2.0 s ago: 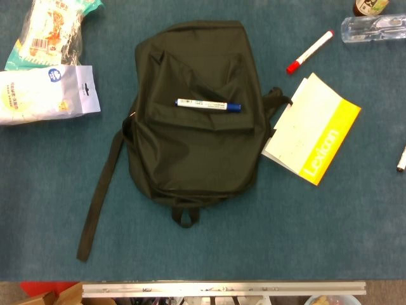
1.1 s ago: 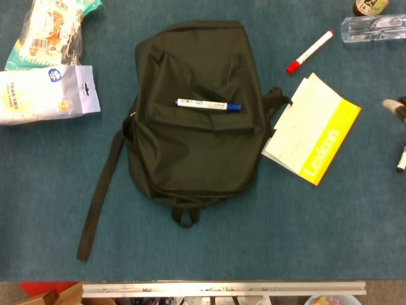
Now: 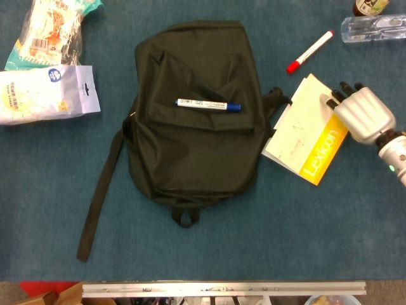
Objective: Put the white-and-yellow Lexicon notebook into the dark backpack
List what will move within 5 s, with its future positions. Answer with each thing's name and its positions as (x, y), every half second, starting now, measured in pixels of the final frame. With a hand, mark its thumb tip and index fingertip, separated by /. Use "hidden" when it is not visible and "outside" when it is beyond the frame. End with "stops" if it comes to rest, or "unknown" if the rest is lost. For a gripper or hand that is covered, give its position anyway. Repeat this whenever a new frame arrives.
white-and-yellow Lexicon notebook: (311, 129) (307, 130) (290, 123) (280, 120) (278, 120) (278, 117) (292, 108) (342, 77) (374, 65) (386, 65) (399, 62)
left robot hand: outside outside outside outside outside outside outside (14, 181)/(25, 144) (72, 187)/(98, 160) (120, 193)/(152, 169) (148, 188)/(184, 155)
right robot hand: (339, 121)/(321, 97) (329, 116)/(313, 98) (319, 115)/(305, 96) (311, 115)/(301, 101) (307, 116)/(302, 108) (308, 115)/(305, 107) (327, 106)/(325, 96) (370, 97)/(374, 84) outside outside outside

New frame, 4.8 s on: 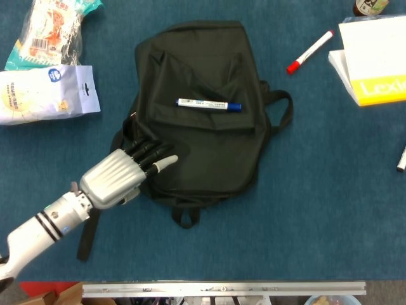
white-and-yellow Lexicon notebook: (396, 60) (403, 65) (405, 65) (405, 67) (398, 84) (347, 130) (287, 168) (242, 184) (218, 177) (209, 163) (210, 158)
dark backpack: (197, 116) (198, 116) (196, 118) (194, 120) (192, 123) (193, 125) (192, 127) (191, 128) (190, 128) (187, 128) (186, 128)
white marker with blue cap: (209, 105) (210, 104) (206, 108) (203, 112) (206, 113) (208, 108) (208, 104) (206, 103) (203, 102) (199, 103) (198, 101)
left robot hand: (139, 190)/(176, 158) (161, 184)/(195, 149) (163, 182)/(183, 163) (167, 178)/(175, 173) (176, 167)/(180, 159) (181, 144)/(178, 131) (180, 129)/(173, 114) (177, 126)/(170, 111) (170, 124)/(162, 109) (165, 126)/(157, 111) (164, 127)/(156, 112)
right robot hand: outside outside outside outside outside outside (330, 193)/(334, 182) (284, 202)/(285, 193) (255, 191)/(253, 182) (248, 170)/(243, 161) (249, 156)/(244, 144)

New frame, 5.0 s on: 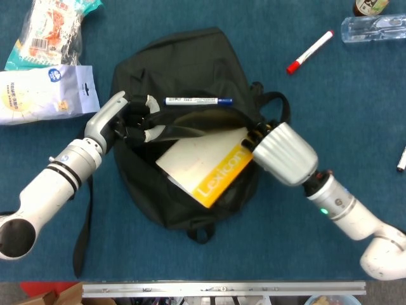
white-and-yellow Lexicon notebook: (210, 158) (200, 166) (194, 169) (191, 161) (190, 154) (193, 152) (198, 153) (199, 154) hidden hidden hidden
dark backpack: (186, 128) (185, 128) (181, 130) (180, 131) (179, 132) (178, 132) (178, 132) (179, 132) (181, 132) stops
white marker with blue cap: (198, 101) (196, 102) (193, 102) (191, 103) (189, 103) (186, 100) (186, 100) (189, 105) (192, 110) stops
left robot hand: (164, 127)/(156, 112) (162, 127)/(155, 112) (163, 131)/(156, 116) (163, 132)/(155, 118) (162, 134)/(155, 119) (161, 133)/(153, 120) (160, 133)/(153, 119) (160, 147)/(165, 124) (142, 160)/(159, 123) (99, 150)/(113, 104) (59, 129)/(67, 81)
right robot hand: (249, 156)/(244, 144) (237, 173)/(229, 164) (230, 177)/(222, 168) (226, 165)/(219, 155) (223, 154)/(216, 143) (226, 149)/(217, 136) (245, 154)/(227, 129) (290, 158)/(267, 128) (346, 152)/(329, 120) (378, 144)/(367, 110) outside

